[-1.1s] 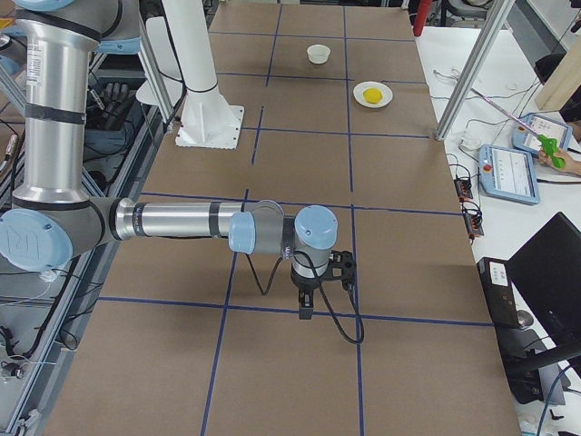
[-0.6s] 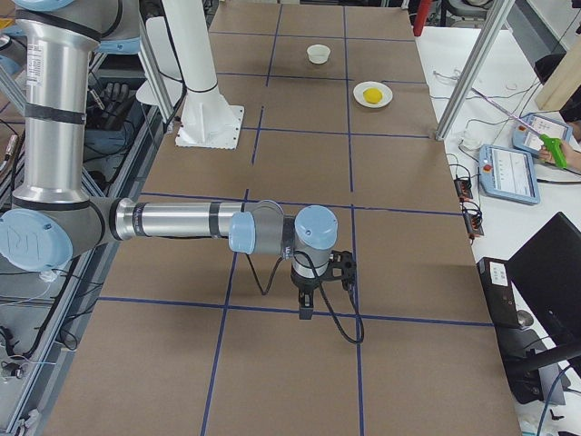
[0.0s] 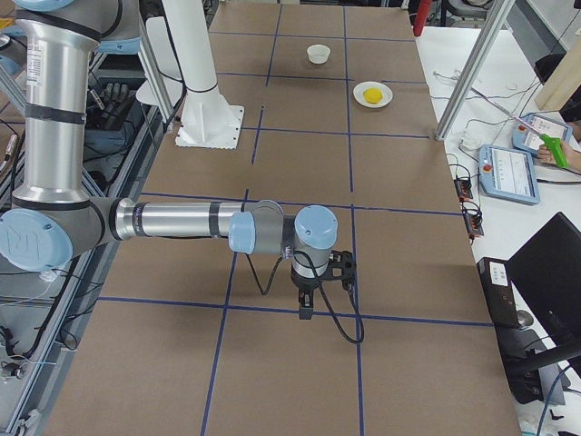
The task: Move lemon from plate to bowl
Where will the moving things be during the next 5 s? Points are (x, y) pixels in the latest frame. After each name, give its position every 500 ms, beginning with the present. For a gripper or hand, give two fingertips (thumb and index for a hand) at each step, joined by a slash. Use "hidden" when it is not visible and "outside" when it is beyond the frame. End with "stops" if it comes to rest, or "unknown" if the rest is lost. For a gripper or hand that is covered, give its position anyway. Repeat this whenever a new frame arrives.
yellow lemon: (372, 95) (372, 95) (372, 95) (372, 95) (372, 95) (372, 95) (372, 96) (373, 96) (364, 80) (352, 59) (341, 43)
person's hand: (551, 143)/(538, 150) (548, 147)/(537, 153) (545, 152)/(535, 156) stops
robot's left gripper: outside (345, 8)/(340, 14) (350, 36)/(345, 44) (361, 61)/(359, 71) (374, 79)/(373, 88) (375, 88)/(374, 98) (372, 95)/(371, 105) (371, 98)/(371, 105) (376, 79)/(377, 85) (358, 57)/(359, 62) (337, 45)/(337, 51)

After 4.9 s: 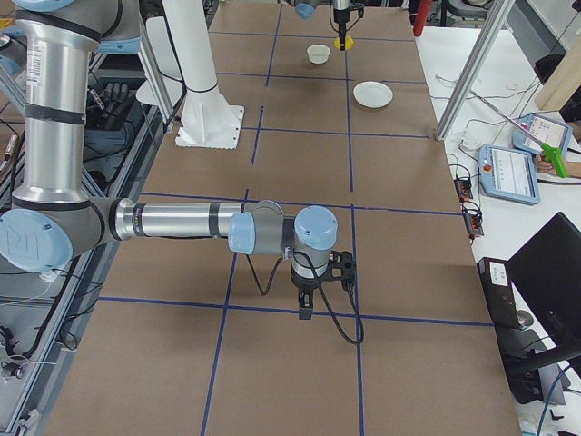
yellow lemon: (343, 43) (334, 44) (326, 45) (319, 47) (319, 50) stops
robot's left gripper: (343, 47)/(342, 53) (327, 44)/(328, 49) (321, 48)/(322, 53) (317, 49)/(317, 55) (316, 46)/(316, 54) (320, 40)/(318, 48) (339, 16)/(333, 25) outside/(332, 4) outside/(320, 2) stops

